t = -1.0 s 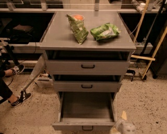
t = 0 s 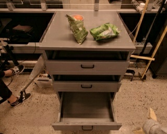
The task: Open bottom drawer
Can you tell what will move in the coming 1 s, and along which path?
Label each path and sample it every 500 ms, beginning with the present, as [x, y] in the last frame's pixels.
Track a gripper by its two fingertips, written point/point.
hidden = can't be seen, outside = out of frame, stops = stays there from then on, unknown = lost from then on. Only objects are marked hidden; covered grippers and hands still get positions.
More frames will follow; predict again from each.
robot gripper with yellow fingers: [150, 108]/[133, 131] [141, 108]/[125, 133] [131, 111]/[117, 133]

